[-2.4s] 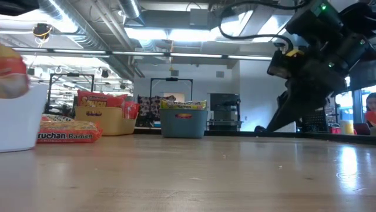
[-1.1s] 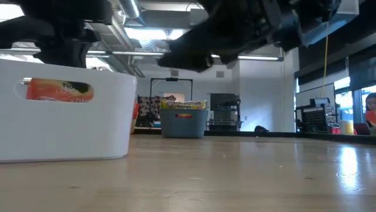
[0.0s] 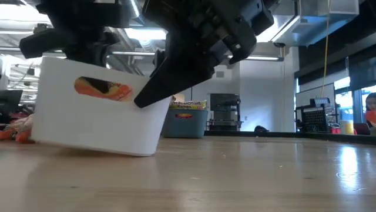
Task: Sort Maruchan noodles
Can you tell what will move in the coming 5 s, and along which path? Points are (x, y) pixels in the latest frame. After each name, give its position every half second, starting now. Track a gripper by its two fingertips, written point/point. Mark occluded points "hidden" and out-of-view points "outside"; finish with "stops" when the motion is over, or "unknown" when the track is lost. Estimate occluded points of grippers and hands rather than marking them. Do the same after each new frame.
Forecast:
white plastic bin: (101, 107) (106, 100) (106, 98) (106, 96) (116, 110) (125, 114) (141, 114) (144, 114) stops
orange Maruchan ramen packet: (101, 105) (109, 92) (109, 93) (110, 100) (113, 113) (115, 117) stops
robot's left gripper: (105, 92)/(105, 92) (117, 78)/(117, 78) (123, 76)/(123, 76) (109, 94)/(109, 94) (116, 91)/(111, 93) (117, 86)/(111, 89) (102, 42)/(98, 40) (64, 74)/(60, 73) (59, 103)/(60, 104) (62, 112)/(65, 114) (63, 130)/(66, 127)
robot's right gripper: (139, 106)/(137, 107) (144, 108)/(143, 109) (145, 109)/(145, 109) (146, 108)/(144, 109) (153, 111)/(143, 114) (185, 92)/(173, 98) (227, 65)/(210, 77) (243, 80)/(229, 88) (233, 85)/(223, 90) (233, 85)/(223, 90) (238, 93)/(227, 97)

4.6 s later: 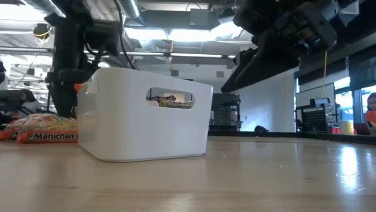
orange Maruchan ramen packet: (56, 131) (57, 130) (58, 131) (60, 129) (61, 127) (68, 119) (79, 94) (52, 82) (75, 52) (122, 31) (136, 63)
orange Maruchan ramen packet: (36, 127) (33, 127) (32, 128) (31, 128) (31, 129) (45, 127) (85, 118) (45, 129) stops
robot's left gripper: (62, 115)/(65, 116) (61, 129)/(65, 125) (74, 124)/(78, 118) (68, 132)/(72, 127) (67, 134)/(68, 133) (78, 111)/(78, 111) (91, 72)/(91, 72) (61, 64)/(61, 64) (79, 32)/(79, 32) (124, 11)/(124, 11) (140, 40)/(140, 40)
robot's right gripper: (234, 86)/(224, 91) (238, 93)/(227, 97) (237, 93)/(227, 97) (237, 92)/(226, 97) (235, 90)/(225, 94) (235, 89)/(224, 94) (234, 91)/(224, 95) (234, 91)/(224, 95) (234, 91)/(224, 95) (231, 87)/(222, 92) (231, 87)/(222, 92)

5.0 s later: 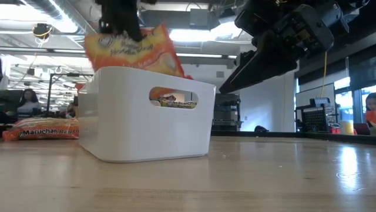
white plastic bin: (146, 114) (115, 113) (90, 112) (86, 111) (86, 111) (86, 111) (86, 111) (86, 111) (74, 111) (58, 111) (55, 111)
orange Maruchan ramen packet: (136, 63) (112, 79) (93, 94) (91, 102) (91, 103) (91, 103) (91, 103) (91, 103) (88, 103) (83, 105) (83, 106)
robot's left gripper: (140, 40)/(140, 40) (104, 67)/(104, 67) (101, 74)/(101, 74) (100, 88)/(100, 88) (105, 82)/(104, 79) (86, 50)/(86, 47) (54, 94)/(59, 95) (57, 115)/(60, 120) (58, 124)/(60, 129) (56, 125)/(57, 130) (59, 124)/(59, 124)
robot's right gripper: (231, 87)/(222, 92) (227, 85)/(220, 91) (187, 72)/(182, 79) (151, 72)/(151, 76) (154, 85)/(154, 86) (200, 86)/(199, 86) (207, 98)/(206, 98) stops

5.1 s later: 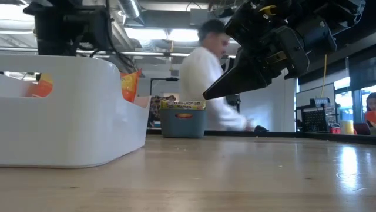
white plastic bin: (54, 111) (54, 111) (54, 111) (54, 111) (54, 111) (54, 111) (54, 111) (54, 111) (54, 111) (51, 111) (43, 112)
orange Maruchan ramen packet: (83, 106) (83, 106) (83, 106) (83, 106) (83, 106) (83, 106) (83, 106) (83, 106) (83, 106) (81, 105) (73, 103)
orange Maruchan ramen packet: hidden hidden (150, 42) (211, 77) (236, 111) (256, 139) (255, 139) (252, 138) (245, 137) (230, 128) (212, 116)
robot's left gripper: (61, 120)/(61, 120) (88, 75)/(88, 75) (151, 26)/(151, 26) (211, 51)/(211, 51) (234, 75)/(237, 73) (235, 100)/(237, 99) (234, 120)/(236, 120) (232, 120)/(234, 121) (204, 60)/(204, 56) (116, 46)/(111, 43) (8, 87)/outside
robot's right gripper: (206, 97)/(205, 97) (206, 97)/(206, 97) (230, 73)/(229, 74) (300, 121)/(298, 121) (300, 115)/(297, 117) (259, 105)/(255, 119) (260, 129)/(254, 149) (250, 126)/(244, 145) (244, 135)/(244, 137) (235, 131)/(235, 132) (216, 98)/(216, 99)

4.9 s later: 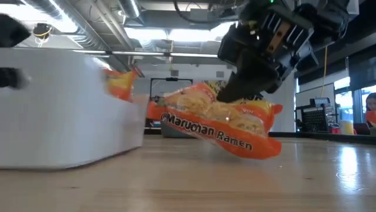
white plastic bin: (46, 111) (35, 114) (36, 114) (41, 110) (93, 112) (123, 113) stops
orange Maruchan ramen packet: hidden (79, 115) (81, 115) (88, 115) hidden hidden hidden hidden hidden hidden hidden
orange Maruchan ramen packet: (78, 105) (58, 98) (59, 98) (68, 99) (109, 107) (133, 111) hidden hidden hidden hidden hidden
orange Maruchan ramen packet: (215, 119) (197, 97) (170, 44) (153, 12) (151, 13) (146, 21) (138, 67) (141, 84) (139, 92) stops
robot's left gripper: (22, 84)/(7, 82) outside outside outside (49, 113)/(44, 112) (75, 106)/(73, 105) stops
robot's right gripper: (219, 102)/(218, 103) (204, 81)/(204, 81) (177, 18)/(177, 18) outside outside outside (150, 53)/(150, 54) (149, 79)/(149, 79) (133, 76)/(132, 76) outside/(185, 9) (319, 58)/(313, 61)

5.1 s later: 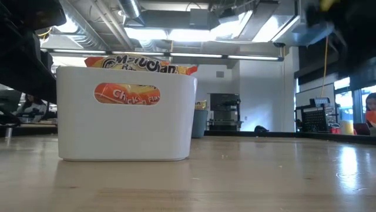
white plastic bin: (126, 114) (126, 114) (126, 114) (126, 114) (126, 114) (126, 114) (126, 114) (129, 114) (136, 114) (142, 115) (142, 115)
orange Maruchan ramen packet: (138, 94) (138, 94) (138, 94) (138, 94) (138, 94) (138, 94) (138, 94) (139, 94) (144, 95) (149, 95) (149, 95)
orange Maruchan ramen packet: hidden hidden hidden hidden hidden (375, 138) (368, 135) (338, 132) (318, 134) stops
robot's left gripper: (73, 105)/(71, 104) (73, 105)/(71, 104) (73, 105)/(71, 104) (73, 105)/(71, 104) (74, 105)/(71, 104) (75, 104)/(72, 103) (76, 104)/(73, 103) (76, 104)/(73, 103) (81, 102)/(80, 100) (87, 103)/(87, 101) (87, 103)/(87, 101)
robot's right gripper: (341, 76)/(336, 77) outside outside outside outside outside outside (306, 110)/(306, 110) (277, 110)/(276, 113) (313, 79)/(302, 91) (328, 113)/(323, 126)

